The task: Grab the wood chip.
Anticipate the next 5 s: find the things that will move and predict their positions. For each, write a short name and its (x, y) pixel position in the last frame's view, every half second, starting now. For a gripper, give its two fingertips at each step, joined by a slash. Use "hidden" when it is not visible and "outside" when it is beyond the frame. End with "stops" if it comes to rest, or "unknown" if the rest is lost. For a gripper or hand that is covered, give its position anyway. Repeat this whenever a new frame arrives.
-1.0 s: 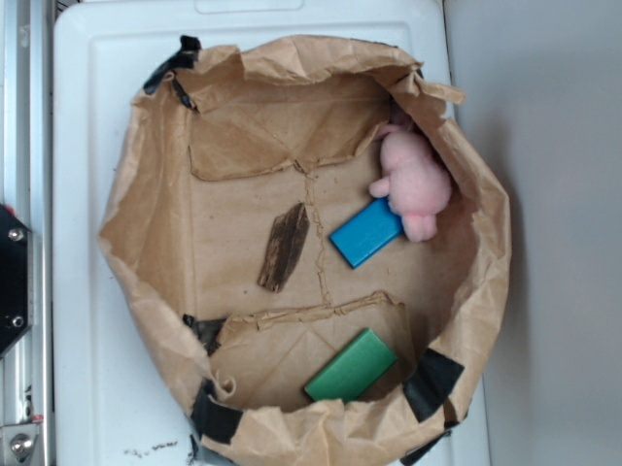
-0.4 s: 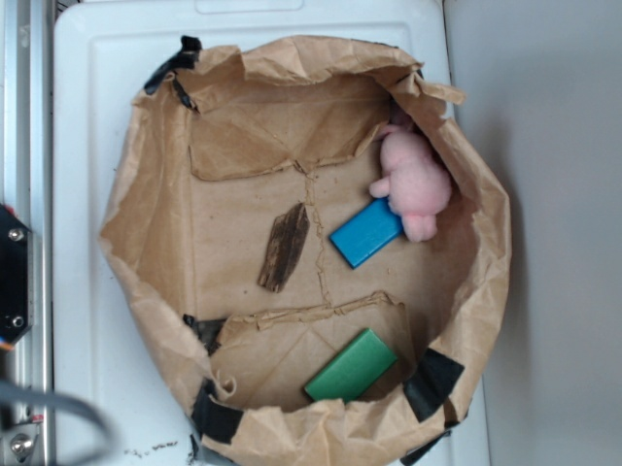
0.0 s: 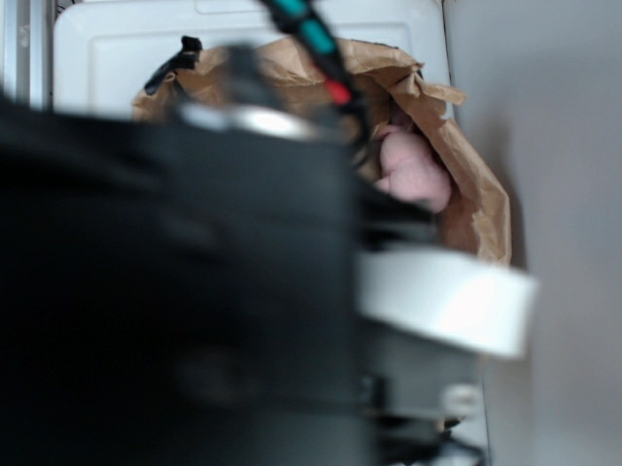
brown wood chip: hidden hidden (285, 248) (285, 248) (285, 248) (273, 243) (260, 239) hidden hidden hidden (267, 242)
robot's right gripper: (248, 316)/outside (290, 306)/(313, 449) (210, 197)/(288, 288) (205, 185)/(285, 267) (204, 189)/(280, 258) (233, 221)/(304, 275) (199, 250)/(265, 305) (206, 282)/(267, 336) (258, 288)/(288, 312) (254, 278)/(308, 322) (265, 270)/(327, 337)

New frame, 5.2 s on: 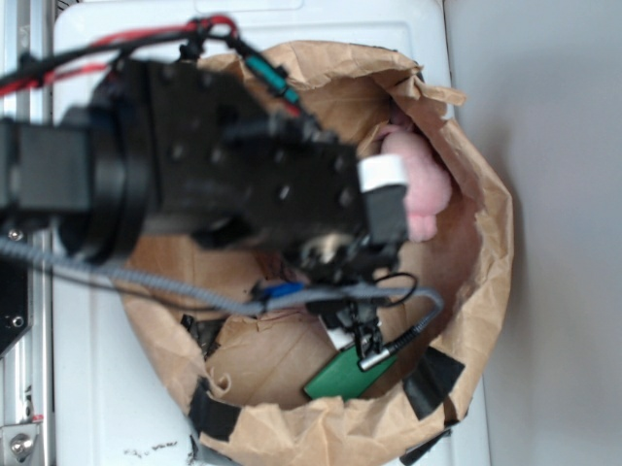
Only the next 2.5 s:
robot's right gripper: (290, 256)/(335, 337) (274, 203)/(265, 301) (255, 174)/(247, 270) (273, 201)/(222, 280) (281, 228)/(235, 299) (287, 244)/(250, 298)

